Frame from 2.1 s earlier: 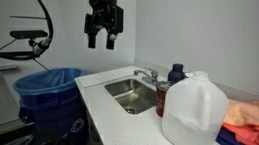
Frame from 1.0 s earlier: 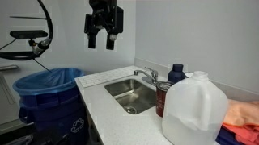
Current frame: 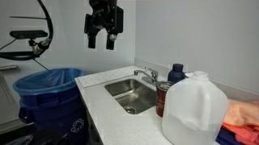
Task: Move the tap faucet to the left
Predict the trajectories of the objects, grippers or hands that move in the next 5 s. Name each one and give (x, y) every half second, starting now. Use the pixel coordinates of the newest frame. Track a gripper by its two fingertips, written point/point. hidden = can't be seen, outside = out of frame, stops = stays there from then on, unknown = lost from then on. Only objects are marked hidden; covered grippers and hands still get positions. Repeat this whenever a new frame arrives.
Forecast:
gripper: (110, 50)/(93, 49) (110, 50)/(94, 49) (109, 37)/(95, 38) (98, 4)/(87, 9) (102, 9)/(91, 14) (131, 35)/(120, 36) (146, 52)/(133, 50) (146, 51)/(133, 49) (154, 61)/(142, 57) (152, 75)/(141, 70) (152, 85)/(141, 79)

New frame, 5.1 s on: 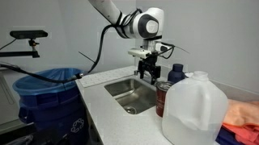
gripper: (152, 85)/(142, 79) (152, 84)/(142, 79) (151, 81)/(140, 76) (144, 76)/(134, 72) (141, 73)/(132, 70) (137, 71)/(128, 67) (135, 69)/(127, 66) (137, 68)/(129, 65) (138, 67)/(129, 65) (137, 66)/(129, 64) (134, 62)/(125, 60)

